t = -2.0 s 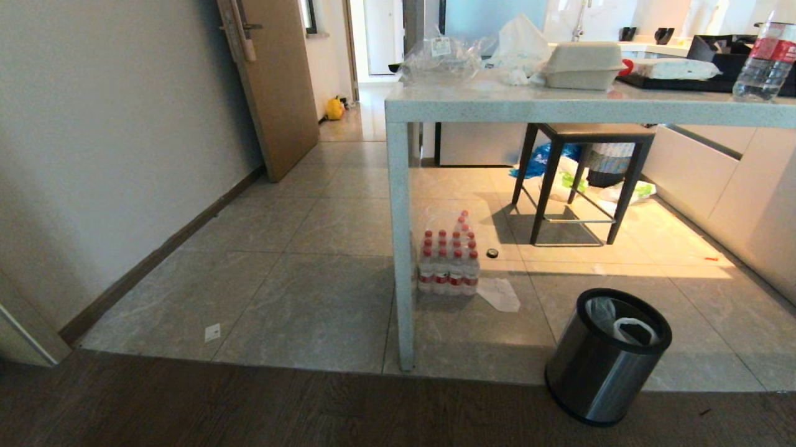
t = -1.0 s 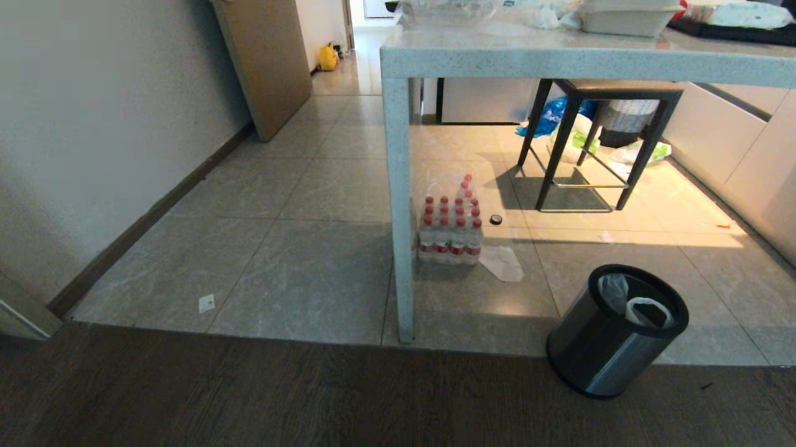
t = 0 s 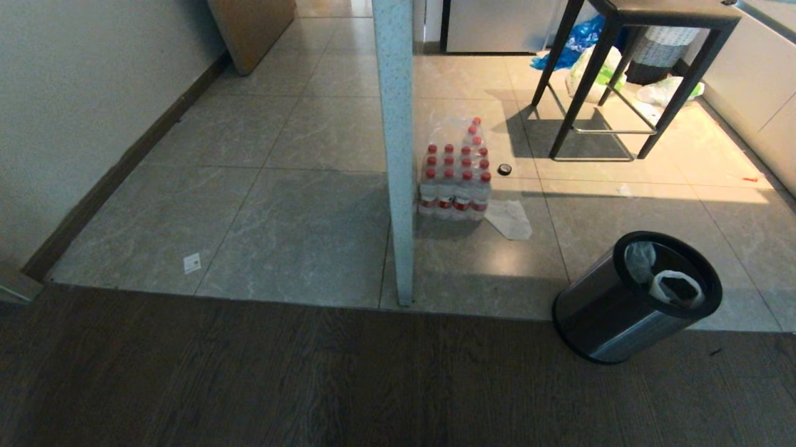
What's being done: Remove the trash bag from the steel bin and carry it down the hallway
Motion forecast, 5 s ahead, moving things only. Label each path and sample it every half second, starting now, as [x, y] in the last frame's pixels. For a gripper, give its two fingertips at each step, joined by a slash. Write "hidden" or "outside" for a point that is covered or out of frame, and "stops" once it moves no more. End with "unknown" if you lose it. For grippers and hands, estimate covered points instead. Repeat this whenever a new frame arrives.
steel bin outer sleeve with black rim: [636, 297] [647, 283] [649, 282] [649, 282] [649, 282] [649, 282] [649, 282] [649, 282] [651, 288] [654, 280] [671, 268]
steel inner bin with black base: [632, 302] [643, 287] [644, 286] [644, 286] [644, 286] [644, 286] [644, 286] [644, 286] [646, 292] [640, 287] [633, 286]
white plastic trash bag with green print: [654, 281] [669, 271] [671, 270] [672, 269] [672, 269] [672, 269] [672, 269] [672, 269] [673, 277] [669, 274] hidden
right gripper: outside outside outside outside [677, 303]/[683, 298] [648, 287]/[668, 281] [616, 268]/[651, 262] [595, 261]/[640, 256] [600, 262]/[626, 259] [622, 251]/[635, 249] [657, 243]/[669, 242]

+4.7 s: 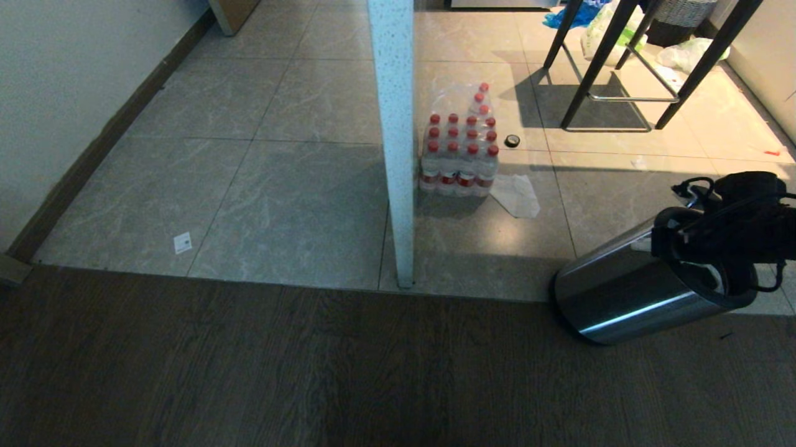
steel bin outer sleeve with black rim: [655, 276] [679, 264] [703, 252] [717, 233] [713, 243] [676, 277] [618, 313] [563, 282] [507, 245] [508, 238] [511, 235]
steel inner bin with black base: [637, 284] [631, 287] [625, 290] [613, 291] [613, 291] [613, 291] hidden hidden [613, 291] stops
white plastic trash bag with green print: [667, 271] hidden hidden hidden hidden [632, 276] hidden hidden [632, 276] stops
right gripper: [631, 246]/[642, 245] [671, 241]/[683, 241] [710, 235]/[724, 235] [746, 218]/[760, 220] [761, 238]/[774, 239] [726, 273]/[741, 268] [651, 288]/[668, 276] [570, 251]/[585, 241] [497, 221]/[510, 216] [486, 224]/[498, 220] [480, 227]/[495, 224]

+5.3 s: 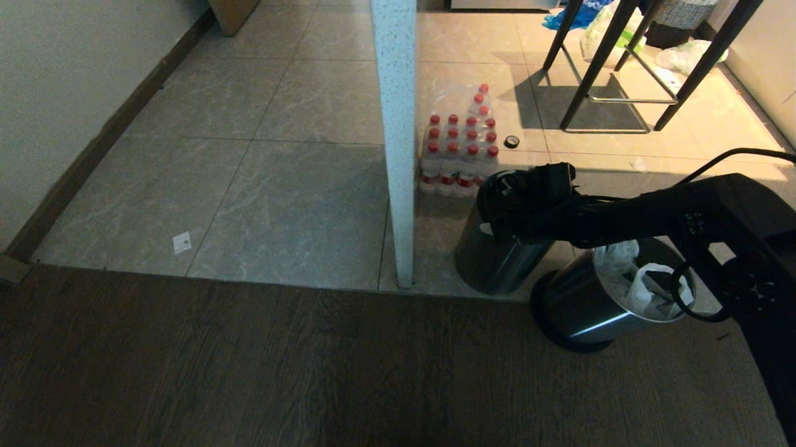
right gripper: [480, 227]/[505, 225] [505, 228]/[529, 232] [562, 250]/[571, 248] [625, 279]/[632, 275] [684, 316]/[690, 311] [723, 347]/[728, 341] [731, 351]/[736, 346] [735, 357]/[740, 352] [736, 360]/[741, 355] [734, 363]/[739, 358] [736, 368]/[741, 363]

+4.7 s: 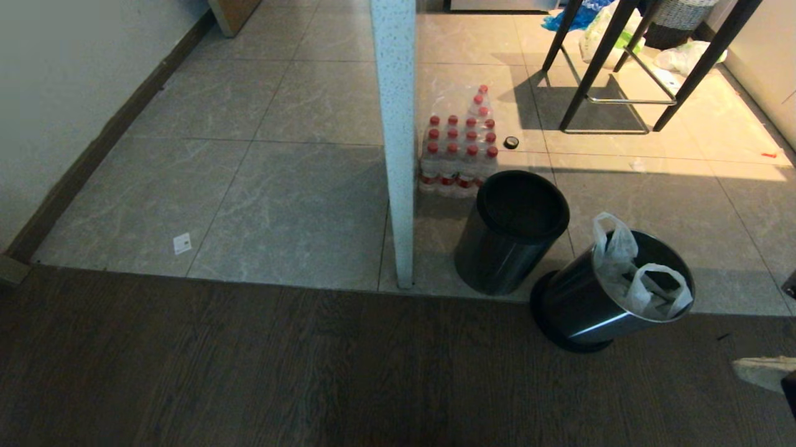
right gripper: [733, 365]/[738, 360] [739, 371]/[744, 366] [746, 378]/[751, 373] [752, 382]/[757, 377] [723, 345]/[729, 340] [673, 311]/[680, 307] [641, 300]/[647, 297] [629, 300]/[635, 297] [617, 300]/[623, 297] [613, 291]/[620, 288] [610, 280]/[617, 279]

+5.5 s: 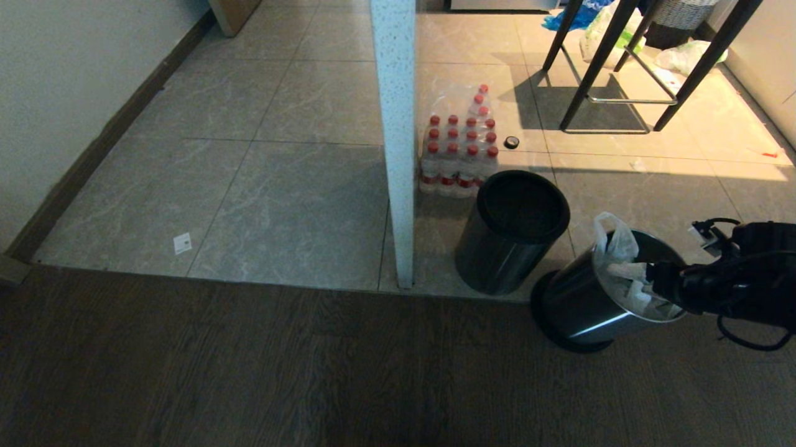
right gripper: [607, 268]/[614, 268] [609, 259]/[631, 279] [602, 255]/[635, 279] [595, 247]/[632, 271] [595, 238]/[630, 263] [600, 237]/[634, 261] [598, 245]/[629, 264] [595, 252]/[624, 268] [593, 252]/[613, 262] [590, 250]/[600, 255] [593, 256]/[598, 257]

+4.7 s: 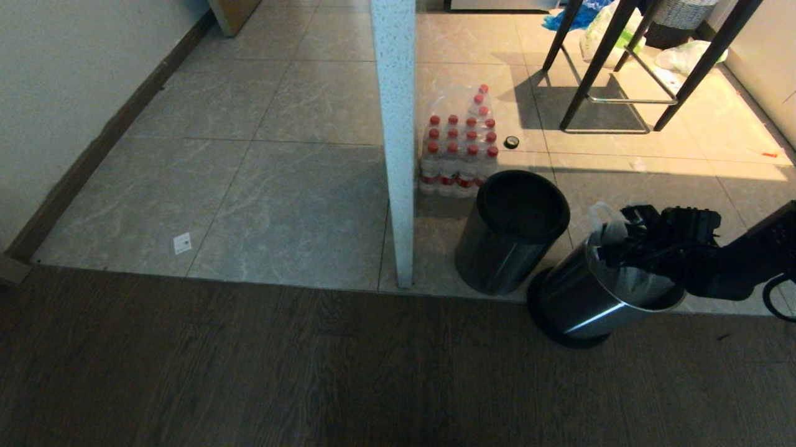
white plastic trash bag with green print: [626, 267] [630, 268] [639, 266] [662, 262] [689, 256] [706, 294] [699, 425] [700, 426] [702, 427] [702, 427] [692, 432]
right gripper: [590, 251]/[596, 253] [595, 257]/[600, 259] [608, 256]/[613, 258] [657, 241]/[663, 243] [709, 225]/[715, 227] [768, 257]/[774, 258] [766, 392]/[772, 389] outside outside outside outside

